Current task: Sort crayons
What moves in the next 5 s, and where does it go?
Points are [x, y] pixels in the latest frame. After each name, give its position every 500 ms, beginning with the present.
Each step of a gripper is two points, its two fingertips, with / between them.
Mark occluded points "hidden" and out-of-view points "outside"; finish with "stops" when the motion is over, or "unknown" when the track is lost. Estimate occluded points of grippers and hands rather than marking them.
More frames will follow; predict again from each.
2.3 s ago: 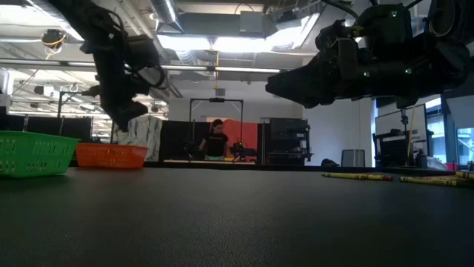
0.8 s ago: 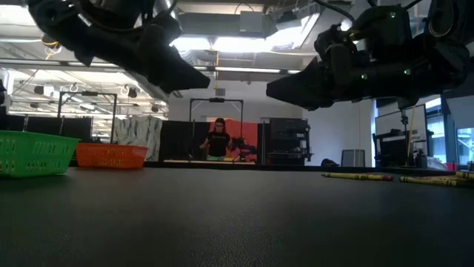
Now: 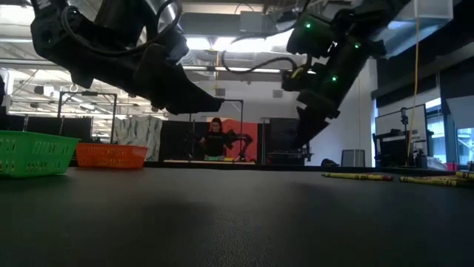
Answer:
dark-tipped crayon in yellow wrapper: [346, 175] [349, 175] [352, 176] [355, 176] [361, 176] [363, 176] [360, 175] [354, 175] [350, 175] [326, 167] [275, 132]
yellow-wrapped crayon: [358, 177] [359, 177] [360, 177] [364, 177] [371, 177] [376, 177] stops
yellow-wrapped crayon: [369, 177] [369, 177] [369, 177] [373, 177] [384, 177] [391, 177] stops
right gripper: [294, 148]/[292, 144] [311, 160]/[307, 156] [328, 171]/[321, 168] [342, 177]/[334, 175] [350, 176]/[344, 173] [354, 175]/[348, 173] [351, 175]/[346, 174] [349, 177]/[345, 175] [348, 178]/[344, 175] [328, 170]/[325, 167] [277, 139]/[275, 135]

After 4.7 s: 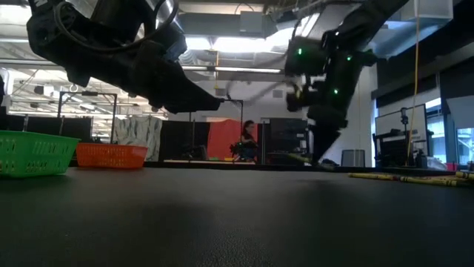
dark-tipped crayon in yellow wrapper: [311, 161] [250, 113] [236, 96] [236, 93] [234, 88] [190, 101] [146, 115] [121, 123] [113, 126] hidden hidden
left gripper: [216, 108]/[223, 100] [218, 106]/[224, 100] [224, 93]/[228, 81] [245, 79]/[250, 72] [244, 76]/[247, 73] [201, 96]/[204, 93] [158, 117]/[160, 113] [133, 127]/[143, 115] [127, 129]/[144, 107] [150, 121]/[160, 106] [188, 104]/[191, 101]
right gripper: [315, 164]/[312, 162] [252, 122]/[250, 117] [234, 103]/[233, 97] [233, 97]/[232, 90] [231, 91]/[230, 85] [245, 116]/[245, 109] [259, 141]/[259, 134] [266, 151]/[264, 144] [265, 151]/[264, 143] [264, 151]/[264, 144] [269, 147]/[268, 140]

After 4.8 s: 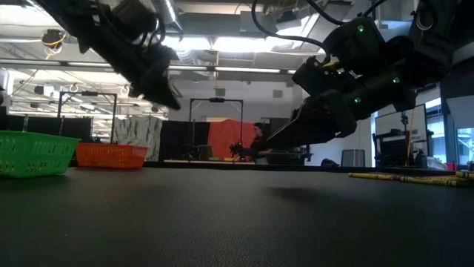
yellow-wrapped crayon: [376, 177] [376, 177] [376, 177] [376, 177] [376, 177] [373, 176] [368, 176] [351, 173] [314, 143] [282, 118] [270, 113]
left gripper: [177, 109]/[180, 106] [204, 97]/[208, 93] [245, 123]/[248, 118] [245, 134]/[248, 129] [245, 135]/[247, 130] [244, 135]/[247, 131] [244, 135]/[247, 131] [245, 133]/[248, 129] [247, 130]/[250, 125] [252, 112]/[256, 105] [253, 100]/[258, 91]
right gripper: [264, 150]/[264, 144] [277, 142]/[275, 135] [322, 138]/[315, 133] [356, 161]/[345, 157] [364, 166]/[349, 163] [366, 175]/[353, 172] [361, 178]/[355, 175] [344, 174]/[340, 171] [309, 144]/[306, 140] [276, 117]/[274, 112] [267, 109]/[267, 103]

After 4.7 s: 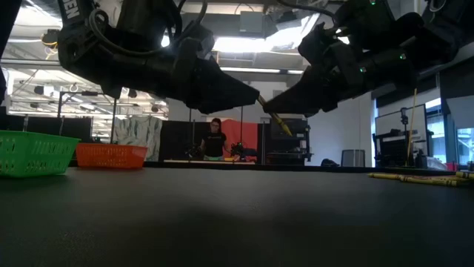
yellow-wrapped crayon: [273, 113] [268, 113] [263, 112] [242, 106] [124, 89] [27, 117] hidden hidden hidden hidden hidden
left gripper: [254, 102]/[259, 93] [253, 99]/[257, 91] [252, 95]/[256, 88] [237, 89]/[240, 83] [130, 79]/[134, 76] [36, 117]/[41, 115] [30, 124]/[36, 121] [100, 110]/[106, 106] [191, 97]/[196, 93] [213, 114]/[217, 110] [213, 125]/[218, 121]
right gripper: [265, 111]/[264, 106] [268, 108]/[268, 101] [271, 104]/[273, 95] [278, 101]/[281, 93] [281, 126]/[299, 100] [281, 134]/[303, 102] [280, 134]/[303, 102] [279, 133]/[303, 102] [292, 135]/[299, 119] [333, 146]/[326, 142] [368, 161]/[357, 157]

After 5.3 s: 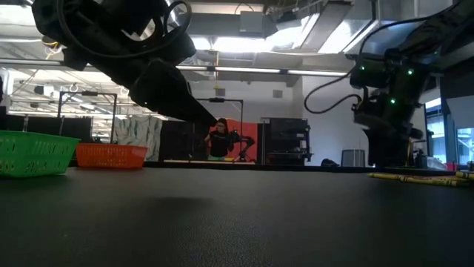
yellow-wrapped crayon: [391, 177] [391, 177] [389, 177] [365, 168] [318, 128] [285, 108] [270, 104] [267, 104] [267, 103] [255, 104] [232, 102]
left gripper: [213, 125]/[218, 121] [213, 125]/[218, 121] [213, 125]/[218, 121] [214, 125]/[218, 119] [216, 125]/[221, 121] [224, 123]/[231, 117] [231, 115]/[239, 105] [245, 103]/[253, 93] [253, 88]/[259, 79] [256, 84]/[261, 77] [240, 88]/[243, 83]
right gripper: [382, 169]/[369, 164] [390, 174]/[376, 173] [384, 178]/[380, 176] [360, 168]/[355, 165] [315, 130]/[312, 125] [281, 109]/[279, 104] [265, 105]/[263, 99] [262, 105]/[261, 99] [262, 104]/[260, 98] [250, 101]/[249, 96] [243, 104]/[245, 95]

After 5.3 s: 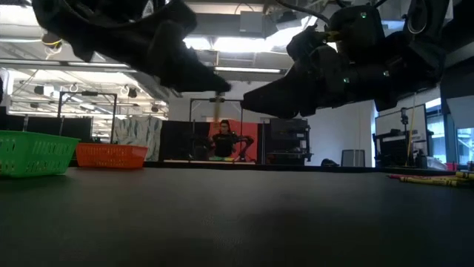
yellow-wrapped crayon: [218, 101] [169, 109] [138, 114] [121, 129] [116, 141] [116, 141] [116, 141] hidden hidden hidden hidden
left gripper: [227, 91]/[230, 87] [179, 105]/[182, 102] [149, 112]/[152, 109] [131, 131]/[134, 128] [124, 144]/[127, 141] [124, 144]/[127, 141] [128, 142]/[132, 134] [148, 130]/[157, 102] [186, 109]/[192, 92] [210, 100]/[214, 93] [210, 110]/[215, 103]
right gripper: [241, 106]/[244, 95] [243, 113]/[245, 102] [244, 119]/[247, 108] [244, 121]/[247, 111] [245, 123]/[248, 113] [245, 123]/[248, 113] [245, 123]/[248, 113] [245, 123]/[248, 113] [263, 122]/[263, 113] [298, 130]/[293, 123] [354, 154]/[343, 147]

